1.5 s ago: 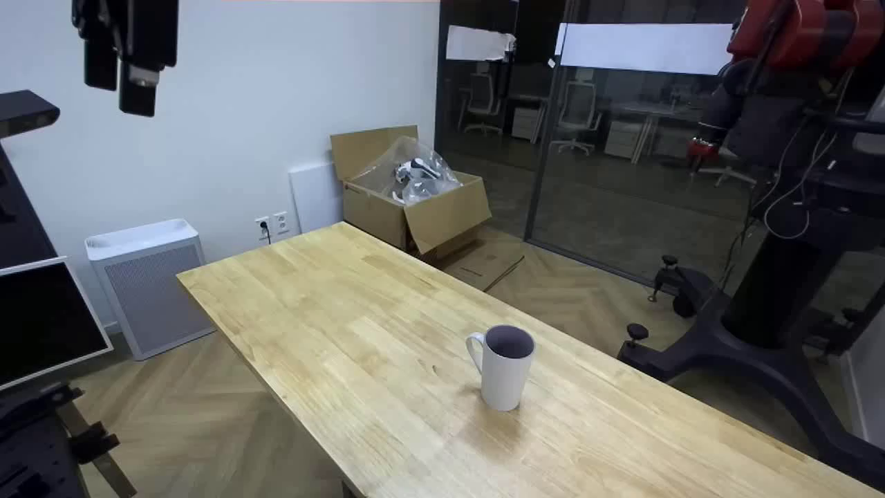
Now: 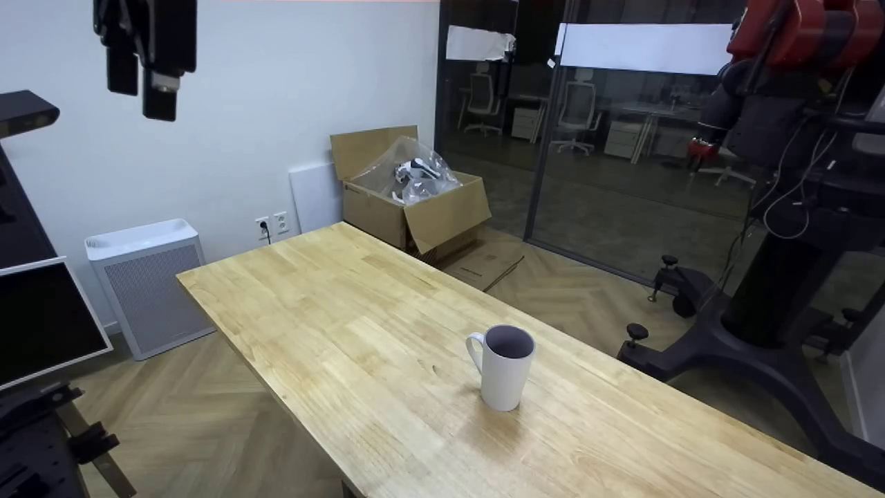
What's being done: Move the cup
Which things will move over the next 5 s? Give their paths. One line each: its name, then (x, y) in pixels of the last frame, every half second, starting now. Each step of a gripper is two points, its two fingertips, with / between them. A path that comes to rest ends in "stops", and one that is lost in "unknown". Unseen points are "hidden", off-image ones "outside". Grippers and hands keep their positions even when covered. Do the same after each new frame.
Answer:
black two-finger gripper: (122, 93)/(159, 119) (264, 142)/(304, 166) (366, 178)/(415, 190) (380, 189)/(439, 200) (391, 204)/(453, 215) (415, 230)/(477, 245) (443, 261)/(506, 280) (471, 293)/(535, 315) (487, 320)/(548, 346) (499, 344)/(554, 372) (505, 359)/(557, 390)

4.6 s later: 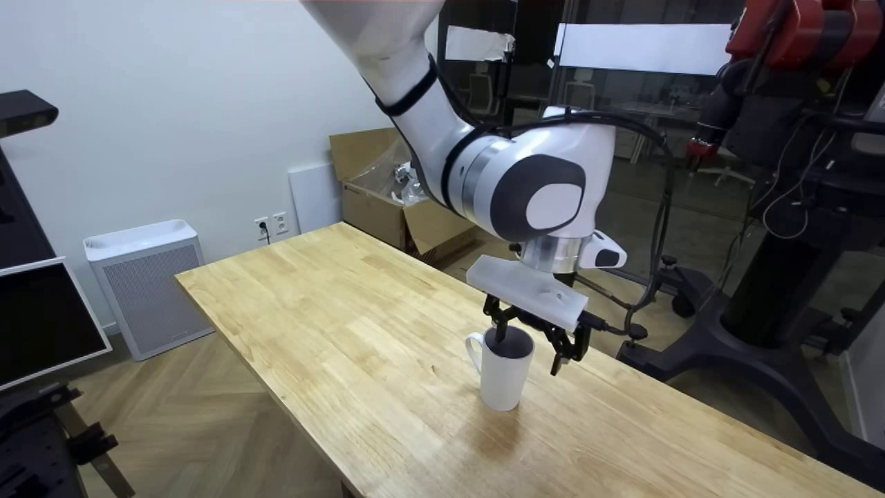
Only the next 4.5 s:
white mug: (503, 368) (503, 368) (505, 368) (504, 365) (501, 362) (475, 356) (433, 355) (409, 357) stops
black two-finger gripper: (499, 346)/(553, 375) (507, 361)/(557, 393) (514, 364)/(546, 389) (517, 362)/(537, 378) (518, 360)/(526, 367) (489, 356)/(496, 362) (444, 355)/(450, 361) (417, 352)/(428, 364) (409, 345)/(432, 366) (412, 315)/(445, 343)

